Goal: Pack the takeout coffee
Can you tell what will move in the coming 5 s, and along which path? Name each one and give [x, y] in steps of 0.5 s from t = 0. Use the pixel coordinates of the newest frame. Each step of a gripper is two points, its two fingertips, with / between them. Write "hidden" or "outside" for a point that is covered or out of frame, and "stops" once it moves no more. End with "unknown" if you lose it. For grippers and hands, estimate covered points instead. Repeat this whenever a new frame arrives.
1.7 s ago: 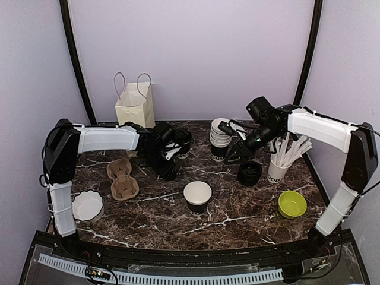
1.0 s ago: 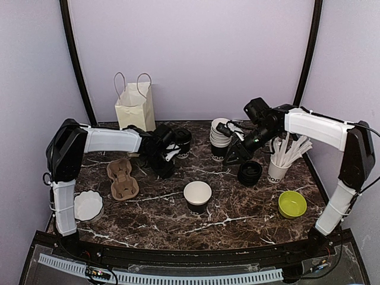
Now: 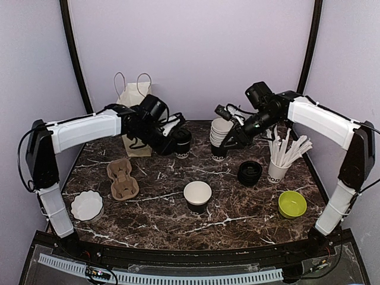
black plastic lid: [167, 147] [190, 112] [196, 104] [198, 100] [197, 100] [197, 103] [205, 124] [200, 160] [201, 178] [200, 183] [200, 186]
robot's left gripper: [172, 150]/[174, 151] [191, 111]/[192, 112] [194, 100]/[195, 100] [196, 99]/[197, 99] [197, 100]/[198, 100] [196, 104]/[198, 104] [165, 108]/[174, 113] [154, 113]/[167, 120] [134, 109]/[151, 115] stops
robot's right gripper: [222, 148]/[224, 143] [218, 108]/[220, 108] [206, 102]/[206, 107] [204, 97]/[201, 105] [202, 96]/[199, 103] [202, 99]/[199, 105] [207, 123]/[210, 119] [204, 164]/[203, 150] [204, 184]/[201, 168] [204, 188]/[200, 172] [203, 191]/[200, 175]

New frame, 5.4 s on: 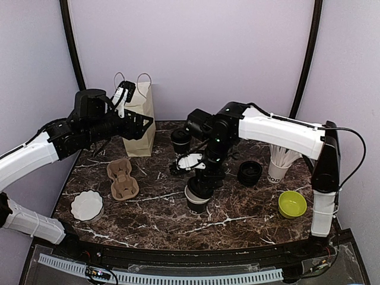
robot's left gripper: [135, 114]/[152, 120] [134, 117]/[152, 123] [149, 147]/[162, 148] [163, 182]/[172, 180] [174, 194]/[183, 190] [179, 194]/[187, 190] [179, 194]/[187, 191] [181, 191]/[189, 189] [181, 192]/[188, 190] [182, 193]/[188, 190] [182, 189]/[189, 187]
robot's right gripper: [203, 194]/[199, 177] [203, 197]/[198, 177] [208, 173]/[208, 155] [213, 177]/[218, 169] [209, 185]/[213, 180] [209, 187]/[213, 182] [209, 186]/[213, 182] [213, 185]/[218, 182] [212, 186]/[216, 185] [212, 187]/[215, 188] [210, 185]/[214, 185]

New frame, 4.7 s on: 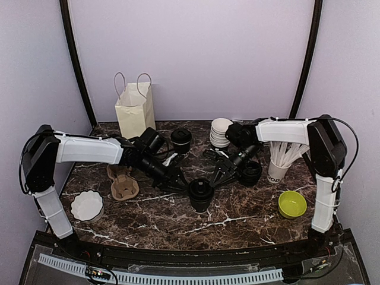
robot's left gripper: [183, 193]/[188, 190] [181, 182]/[189, 180] [179, 176]/[188, 174] [188, 170]/[197, 169] [185, 172]/[194, 171] [174, 172]/[183, 171] [176, 177]/[184, 175] [182, 182]/[188, 179] [185, 187]/[191, 184] stops
robot's right gripper: [211, 186]/[214, 188] [209, 183]/[214, 182] [211, 181]/[215, 178] [216, 187]/[219, 184] [213, 184]/[215, 182] [205, 174]/[208, 172] [215, 171]/[219, 169] [222, 184]/[226, 182] [217, 188]/[221, 186] stops

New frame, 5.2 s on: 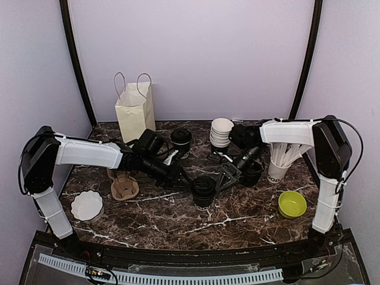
black plastic lid: [204, 187] [204, 187] [204, 187] [204, 187] [204, 187] [204, 187] [204, 187] [203, 187] [201, 170] [200, 152] [200, 150]
black paper coffee cup: [204, 194] [204, 194] [204, 194] [204, 194] [204, 194] [204, 194] [204, 194] [203, 194] [201, 177] [200, 160] [200, 158]
robot's left gripper: [185, 190]/[191, 188] [186, 187]/[191, 186] [185, 163]/[195, 161] [198, 138]/[205, 157] [198, 155]/[203, 176] [142, 105]/[164, 118] [137, 114]/[158, 125] [137, 117]/[159, 126] [133, 116]/[155, 126] [126, 111]/[148, 120] [107, 94]/[131, 98]
robot's right gripper: [217, 191]/[221, 191] [216, 191]/[220, 190] [216, 178]/[218, 172] [252, 113]/[260, 101] [244, 131]/[248, 117] [212, 186]/[209, 162] [208, 195]/[203, 173] [207, 195]/[203, 179] [199, 165]/[201, 151] [199, 156]/[204, 144] [197, 155]/[204, 138]

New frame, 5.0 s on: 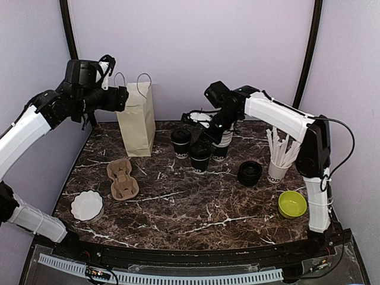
cream paper bag: [137, 119] [137, 119] [137, 119] [133, 97] [146, 101] [174, 138] [196, 164] [201, 166] stops
robot's left gripper: [104, 92]/[127, 95] [106, 89]/[125, 86] [116, 99]/[123, 97] [121, 85]/[122, 85] [98, 46]/[98, 46] [138, 92]/[138, 92] [178, 132]/[178, 132] [188, 133]/[190, 134] [148, 109]/[159, 119] [110, 174]/[121, 176] [124, 165]/[124, 165]
robot's right gripper: [196, 153]/[203, 136] [201, 144]/[207, 126] [212, 146]/[219, 127] [219, 142]/[227, 123] [246, 101]/[258, 88] [260, 94]/[272, 85] [259, 102]/[265, 91] [250, 114]/[254, 103] [246, 117]/[249, 106] [244, 119]/[247, 109] [244, 120]/[247, 110]

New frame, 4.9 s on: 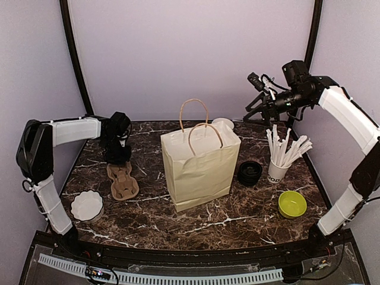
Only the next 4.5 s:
brown cardboard cup carrier: [122, 179] [125, 174] [131, 171] [131, 171] [131, 171] [131, 171] [131, 171] [130, 168] [130, 161] [135, 119]
robot's left gripper: [123, 165]/[124, 165] [135, 160]/[135, 160] [140, 157]/[146, 158] [129, 158]/[138, 163] [126, 166]/[135, 172] [127, 168]/[134, 172] [128, 168]/[134, 172] [130, 169]/[136, 172] [129, 170]/[134, 172] [131, 116]/[136, 118]

